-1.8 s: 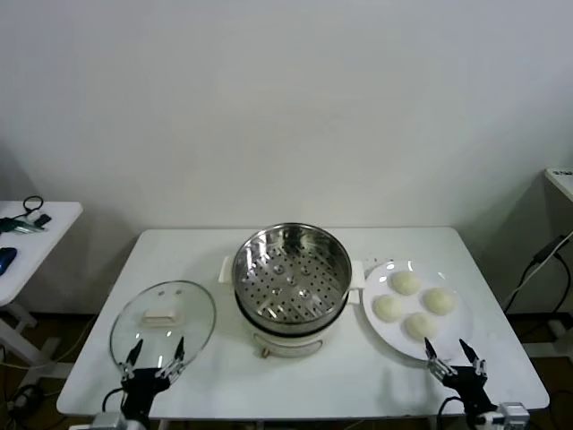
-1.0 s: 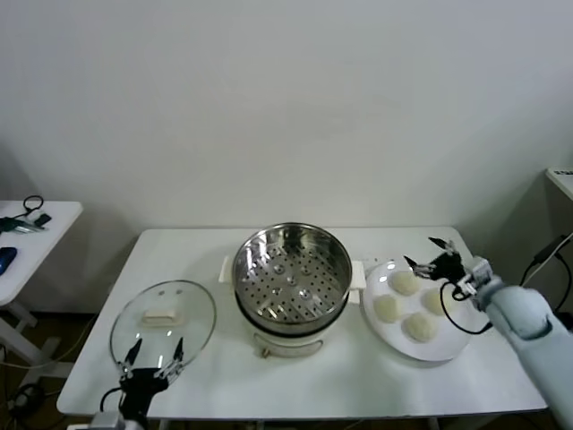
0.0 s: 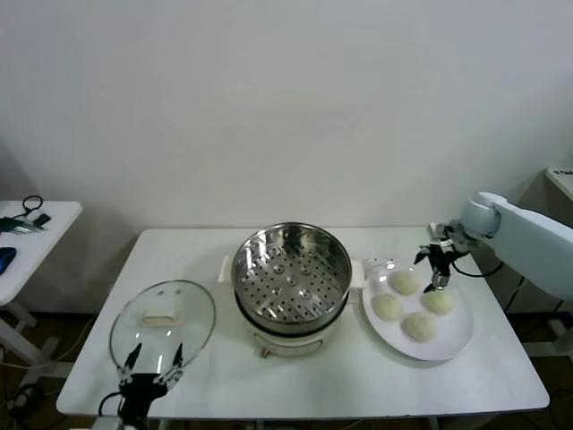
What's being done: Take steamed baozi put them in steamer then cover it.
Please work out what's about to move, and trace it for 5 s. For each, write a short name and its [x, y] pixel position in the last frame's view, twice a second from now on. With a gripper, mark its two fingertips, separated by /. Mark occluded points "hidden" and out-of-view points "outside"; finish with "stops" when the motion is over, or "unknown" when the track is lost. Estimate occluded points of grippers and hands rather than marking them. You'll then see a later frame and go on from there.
white baozi: [406, 282] [404, 282] [403, 282] [402, 273] [375, 260] [331, 247] [295, 239] [292, 253] stops
robot's right gripper: [415, 267]/[423, 295] [407, 266]/[415, 294] [404, 270]/[410, 294] [402, 263]/[409, 284] [363, 211]/[380, 231] [297, 220]/[324, 231] [280, 241]/[307, 247] [280, 251]/[306, 257] [290, 233]/[322, 245] [382, 235]/[401, 266] [404, 284]/[413, 316]

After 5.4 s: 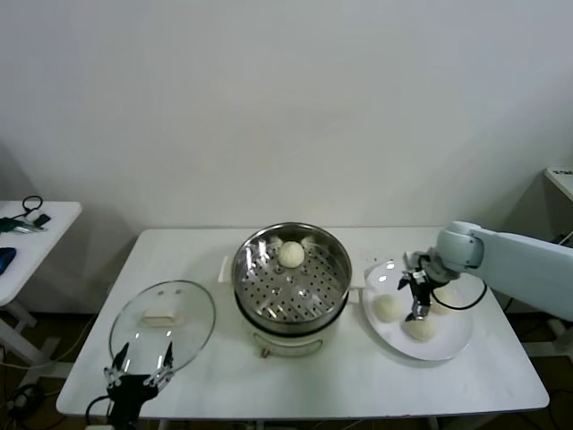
white baozi: [388, 308] [388, 308] [386, 302] [383, 245] [313, 244] [274, 261] [263, 272] [259, 277] stops
robot's right gripper: [399, 290]/[404, 321] [388, 293]/[393, 321] [389, 285]/[393, 307] [370, 230]/[375, 255] [297, 232]/[302, 258] [268, 254]/[272, 278] [259, 258]/[264, 288] [298, 244]/[307, 277] [395, 265]/[406, 299] [423, 298]/[433, 331] [421, 310]/[429, 343]

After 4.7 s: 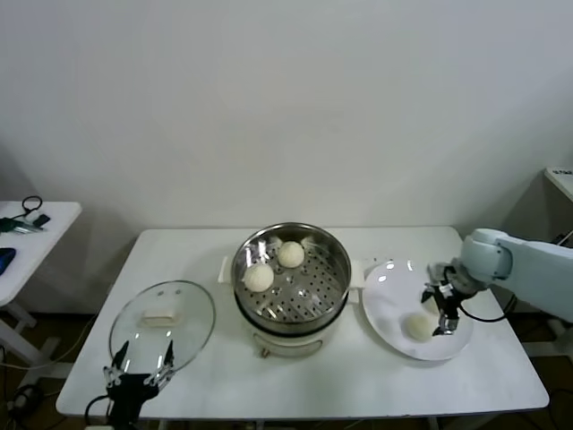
white baozi: [420, 326] [419, 320] [419, 314] [386, 252] [322, 256] [293, 290] [286, 305] stops
robot's right gripper: [425, 305]/[435, 338] [419, 312]/[426, 343] [416, 306]/[423, 332] [373, 233]/[390, 257] [297, 254]/[326, 267] [272, 297]/[302, 302] [268, 302]/[303, 307] [321, 243]/[354, 262] [419, 243]/[438, 272] [443, 274]/[456, 305] [440, 284]/[451, 314]

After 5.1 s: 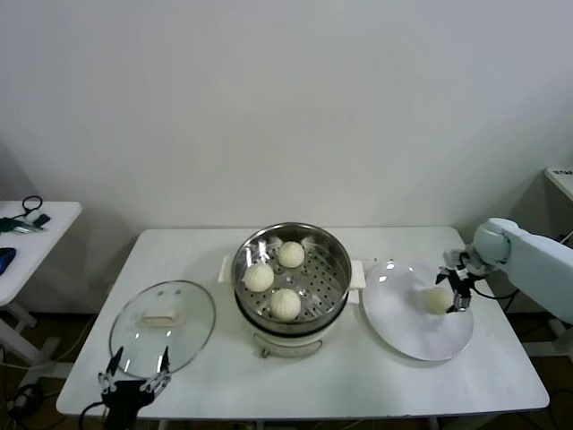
white baozi: [439, 301] [435, 287] [405, 265] [340, 258] [319, 268] [319, 275] stops
robot's left gripper: [122, 346]/[166, 345] [123, 345]/[167, 344] [128, 341]/[172, 341] [126, 341]/[170, 340] [122, 343]/[166, 342] [122, 342]/[166, 342] [122, 337]/[166, 337] [127, 333]/[170, 333] [122, 316]/[166, 317] [111, 305]/[156, 309] [100, 303]/[136, 316]
robot's right gripper: [439, 286]/[448, 314] [437, 285]/[445, 309] [395, 227]/[402, 253] [326, 236]/[332, 265] [318, 263]/[323, 290] [318, 260]/[323, 291] [311, 231]/[309, 263] [361, 191]/[343, 216] [424, 198]/[395, 211] [476, 278]/[443, 280] [478, 312]/[444, 312]

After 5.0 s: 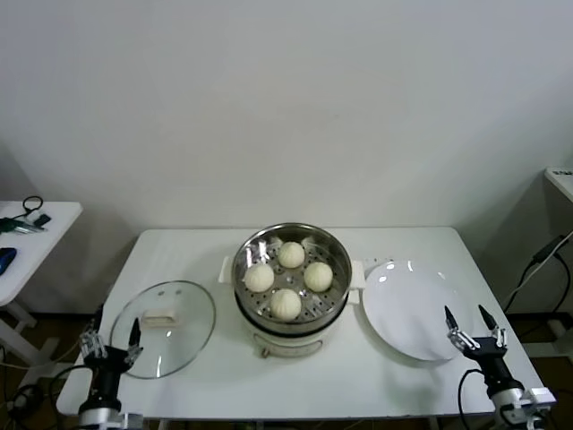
glass lid with white handle: [162, 329] [162, 329] [162, 329] [162, 329] [158, 321] [149, 302] [160, 282] [203, 260] [268, 260] [291, 266] [293, 271]
robot's left gripper: [100, 303]/[136, 316] [131, 310]/[149, 326] [141, 307]/[154, 323] [148, 296]/[159, 313] [154, 301]/[158, 308] [151, 296]/[152, 297] [136, 245]/[138, 247] [190, 228]/[191, 231] [260, 228]/[260, 231] [290, 232]/[291, 235] [289, 238]/[290, 240]
robot's right gripper: [478, 312]/[444, 312] [476, 321]/[441, 320] [477, 327]/[442, 326] [478, 329]/[443, 327] [479, 328]/[443, 326] [480, 324]/[444, 322] [484, 320]/[447, 319] [478, 319]/[441, 318] [473, 318]/[436, 319] stops

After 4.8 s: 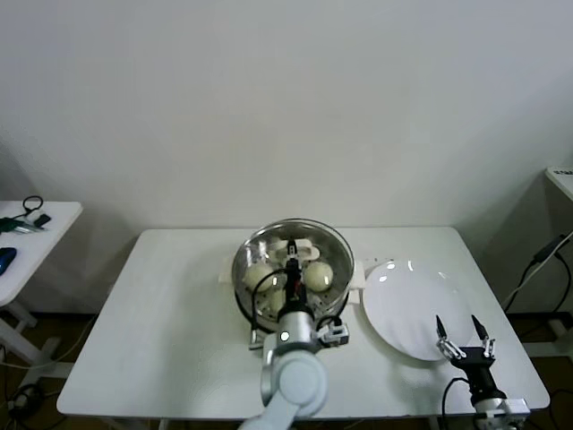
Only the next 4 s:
robot's left gripper: [291, 237]/[291, 239] [289, 241]/[289, 243] [290, 241]/[290, 243] [291, 241]/[291, 245] [284, 238]/[289, 256] [260, 237]/[277, 262] [166, 242]/[206, 257] [152, 285]/[190, 287] [152, 305]/[187, 304]
robot's right gripper: [471, 321]/[435, 321] [471, 323]/[435, 322] [470, 324]/[434, 323] [467, 324]/[431, 323] [462, 325]/[427, 325] [459, 320]/[424, 319] [452, 317]/[417, 317] [448, 318]/[413, 317] [446, 319]/[411, 319]

